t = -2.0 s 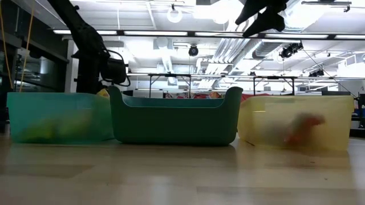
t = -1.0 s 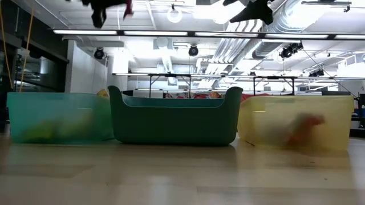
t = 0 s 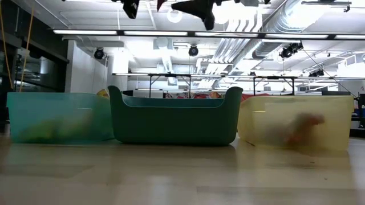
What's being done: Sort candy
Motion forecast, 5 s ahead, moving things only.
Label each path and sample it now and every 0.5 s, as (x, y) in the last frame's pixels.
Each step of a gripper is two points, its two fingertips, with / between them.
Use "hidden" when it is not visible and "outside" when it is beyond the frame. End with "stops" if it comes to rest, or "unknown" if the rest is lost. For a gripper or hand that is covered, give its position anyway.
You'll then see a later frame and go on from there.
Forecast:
red Skittles packet: (161, 1) (167, 3) (181, 2) (208, 11) (253, 45) (282, 97) (282, 122) stops
robot's left gripper: outside outside (166, 1)/outside (137, 25)/(137, 16) (130, 31)/(130, 22) (131, 29)/(132, 19) (131, 29)/(132, 20) (132, 29)/(134, 21) (132, 29)/(134, 21) (131, 29)/(133, 22) (132, 12)/(135, 4)
robot's right gripper: outside/(172, 7) outside/(169, 5) outside outside (251, 39)/(251, 39) (279, 84)/(281, 89) (261, 48)/(267, 71) (234, 64)/(247, 69) (245, 115)/(260, 116) (254, 122)/(258, 122) (237, 72)/(237, 72)

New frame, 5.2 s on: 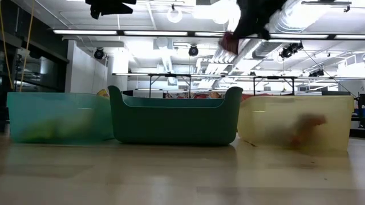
red Skittles packet: (230, 43) (252, 26) (281, 40) (276, 90) (279, 107) stops
red Skittles packet: hidden hidden hidden hidden hidden hidden hidden hidden hidden (138, 11) (154, 7)
robot's left gripper: (133, 12)/(136, 4) (133, 12)/(136, 4) (133, 13)/(136, 5) (133, 13)/(136, 5) (129, 20)/(134, 13) (95, 76)/(104, 76) (95, 110)/(103, 112) (84, 128)/(92, 131) (98, 112)/(99, 113) (135, 16)/(135, 15) outside
robot's right gripper: (231, 42)/(231, 42) (242, 5)/(242, 5) (280, 40)/(280, 40) (276, 75)/(280, 84) (231, 16)/(235, 36) (216, 17)/(221, 35) (210, 25)/(217, 41) (207, 35)/(215, 50) (201, 18)/(207, 36) outside outside

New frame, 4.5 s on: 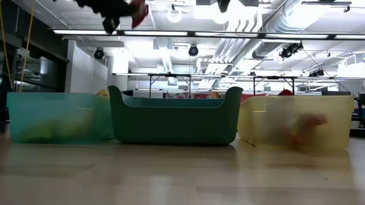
red Skittles packet: (138, 11) (154, 7) (170, 6) (186, 6) (222, 33) (263, 67) (272, 97) (272, 114) stops
robot's left gripper: (135, 16)/(135, 15) outside (158, 3)/(158, 0) (149, 16)/(146, 4) (124, 27)/(123, 16) (124, 37)/(124, 26) (124, 38)/(124, 26) (129, 20)/(129, 7) (129, 19)/(128, 5) (129, 22)/(129, 8) (129, 24)/(130, 11)
robot's right gripper: outside outside outside outside (253, 28)/(253, 29) (266, 69)/(266, 70) (265, 69)/(268, 76) (232, 36)/(243, 44) (264, 82)/(279, 84) (272, 112)/(286, 114) (280, 122)/(286, 122)

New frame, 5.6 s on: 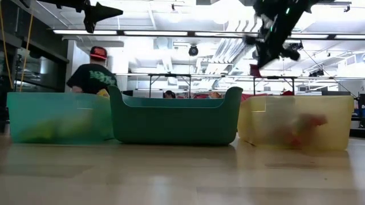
red Skittles packet: (282, 122) (282, 122) (282, 122) (282, 122) (282, 122) (282, 122) (283, 125) (284, 128) (285, 128) stops
red Skittles packet: (272, 114) (272, 114) (272, 114) (272, 114) (272, 114) (272, 114) (272, 118) (273, 121) (274, 122) stops
red Skittles packet: (255, 71) (217, 12) hidden (253, 18) (259, 80) (262, 105) (261, 108) (261, 110) (262, 111) (262, 114) (265, 114)
robot's left gripper: (123, 13)/outside (123, 9)/outside (125, 7)/outside (128, 13)/outside (129, 15)/(128, 1) (129, 15)/(128, 2) (129, 15)/(128, 2) (129, 15)/(128, 2) (128, 20)/(127, 7) stops
robot's right gripper: (257, 69)/(257, 69) (219, 13)/(219, 14) outside (256, 21)/(256, 21) (259, 61)/(259, 67) (276, 81)/(279, 85) (279, 109)/(279, 109) (273, 95)/(273, 95) (257, 100)/(257, 100) (268, 94)/(268, 94) (255, 115)/(255, 115)

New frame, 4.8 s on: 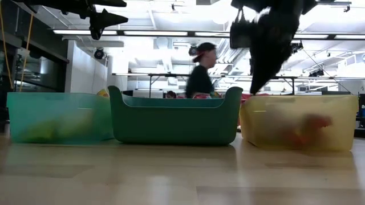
red Skittles packet: (262, 113) (270, 116) stops
robot's left gripper: (128, 20)/(126, 7) (128, 20)/(127, 7) (128, 32)/(130, 20) (88, 88)/(97, 89) (65, 109)/(77, 112) (60, 127)/(74, 126) (71, 130)/(73, 130) (74, 110)/(74, 110) (118, 45)/(118, 45) outside (163, 5)/(163, 5)
robot's right gripper: (252, 94)/(252, 94) (250, 91)/(250, 91) (235, 51)/(235, 51) (234, 55)/(234, 55) (235, 55)/(235, 55) (235, 55)/(235, 55) (237, 56)/(237, 56) (236, 55)/(236, 55) (215, 36)/(215, 36) outside outside

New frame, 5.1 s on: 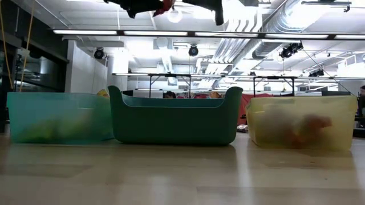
red Skittles packet: (165, 5) (170, 7) (181, 10) (193, 14) (224, 42) (254, 70) (277, 94) (269, 100) (263, 105) stops
robot's left gripper: (163, 7)/(163, 7) (167, 9)/(167, 9) (168, 10)/(168, 10) (147, 19)/(149, 16) (133, 36)/(136, 27) (138, 22)/(141, 11) (138, 22)/(141, 12) (135, 13)/(137, 1) outside outside outside
robot's right gripper: outside/(183, 0) outside/(178, 4) (176, 2)/(177, 3) (195, 9)/(195, 9) (266, 47)/(266, 47) (274, 84)/(274, 84) (271, 76)/(275, 82) (253, 39)/(255, 52) (222, 23)/(226, 37) (251, 65)/(262, 70) (282, 107)/(298, 110)

